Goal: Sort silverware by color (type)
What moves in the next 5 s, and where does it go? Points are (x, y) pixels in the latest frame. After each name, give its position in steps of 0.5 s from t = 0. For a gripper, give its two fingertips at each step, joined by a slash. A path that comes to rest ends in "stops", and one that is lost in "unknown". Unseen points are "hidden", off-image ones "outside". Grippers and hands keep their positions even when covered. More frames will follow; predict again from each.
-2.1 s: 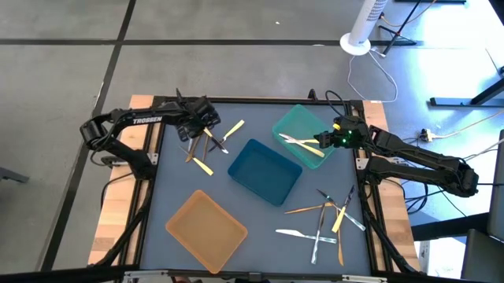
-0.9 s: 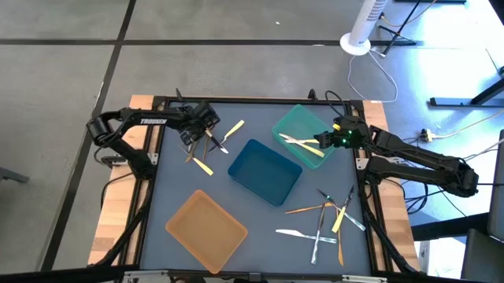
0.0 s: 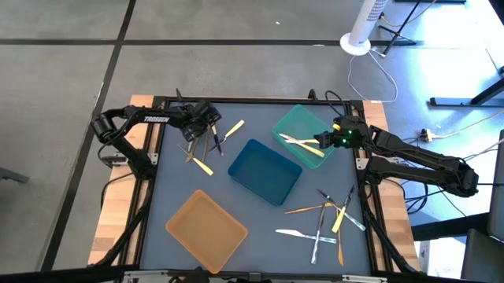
yellow-handled knife: (215, 133) (215, 133) (215, 133) (215, 133) (215, 133) (215, 133) (215, 133) (215, 133) (215, 133) (215, 129) (226, 118)
robot's left gripper: (208, 129)/(213, 125) (210, 128)/(216, 124) (212, 128)/(218, 125) (212, 130)/(218, 127) (214, 132)/(220, 130) (212, 134)/(218, 131) (212, 134)/(216, 132) (212, 133)/(215, 132) (213, 132)/(214, 132) (214, 127)/(215, 126) (229, 111)/(230, 111)

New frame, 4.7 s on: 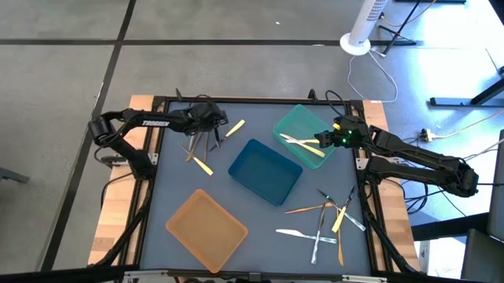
yellow-handled knife: (215, 126) (233, 113) (247, 110) (254, 118) (254, 125) (254, 128) (254, 130) (255, 135) (257, 138) stops
robot's left gripper: (216, 123)/(218, 122) (237, 105)/(238, 105) (249, 106)/(250, 107) (257, 115)/(258, 117) (261, 123)/(261, 124) (260, 125)/(260, 127) (259, 127)/(259, 129) (260, 134)/(260, 135) (260, 138)/(260, 139) stops
robot's right gripper: (315, 135)/(322, 134) (315, 135)/(322, 134) (309, 128)/(314, 127) (306, 121)/(308, 118) (310, 113)/(310, 110) (301, 111)/(304, 105) (279, 109)/(281, 102) (268, 124)/(270, 120) (265, 143)/(268, 137) (267, 147)/(271, 139) (269, 143)/(270, 142)

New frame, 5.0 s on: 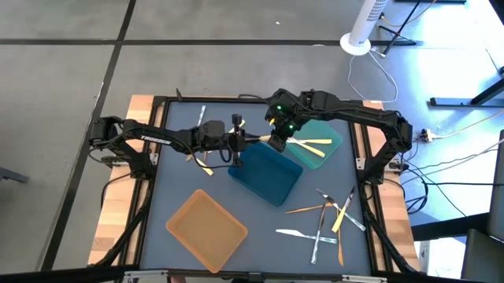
yellow-handled knife: (258, 138) (262, 139) (265, 140) (282, 134) (301, 126) (307, 134) (304, 136) (305, 136) (306, 137) (302, 139) (301, 140)
robot's right gripper: (269, 143)/(270, 142) (269, 141)/(269, 140) (272, 142)/(273, 141) (289, 138)/(290, 137) (314, 128)/(314, 128) (315, 139)/(316, 139) (312, 141)/(313, 141) (312, 141)/(313, 141) (314, 138)/(316, 137) stops

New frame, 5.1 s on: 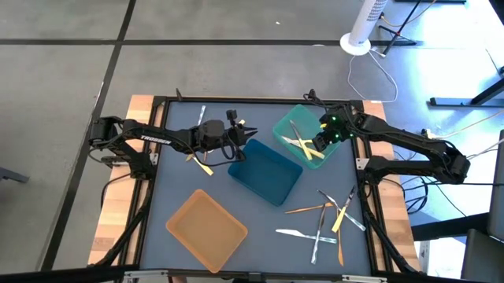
robot's left gripper: (257, 129)/(257, 131) (257, 129)/(257, 131) (257, 127)/(257, 129) (253, 118)/(256, 124) (249, 111)/(255, 120) (245, 108)/(252, 117) (224, 114)/(231, 121) (203, 127)/(210, 132) (201, 132)/(209, 138) stops

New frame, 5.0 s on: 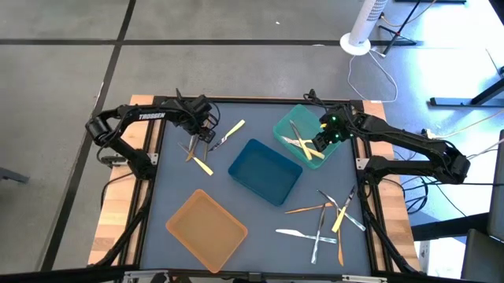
copper-coloured knife: (195, 145) (195, 145) (195, 145) (195, 145) (196, 145) (196, 145) (196, 144) (197, 140) (203, 131) (210, 123) (224, 123)
robot's left gripper: (200, 133)/(207, 137) (200, 132)/(206, 136) (200, 132)/(206, 135) (200, 133)/(206, 136) (199, 135)/(205, 139) (200, 135)/(203, 137) (201, 136)/(202, 137) (201, 136)/(202, 137) (206, 129)/(207, 130) (214, 117)/(215, 117) (231, 109)/(231, 109)

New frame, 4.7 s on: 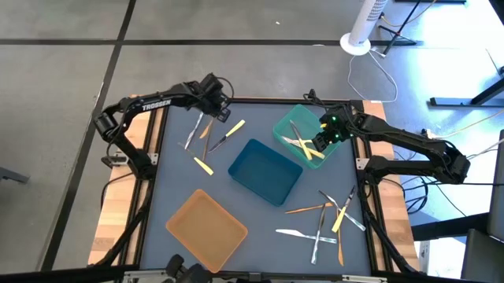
copper-coloured knife: (213, 119) (231, 125) (250, 130) hidden hidden hidden (266, 171) stops
robot's left gripper: (220, 111)/(221, 111) (238, 111)/(239, 112) (256, 127)/(257, 128) (266, 146)/(266, 147) (275, 162)/(275, 163) (274, 167)/(274, 168) stops

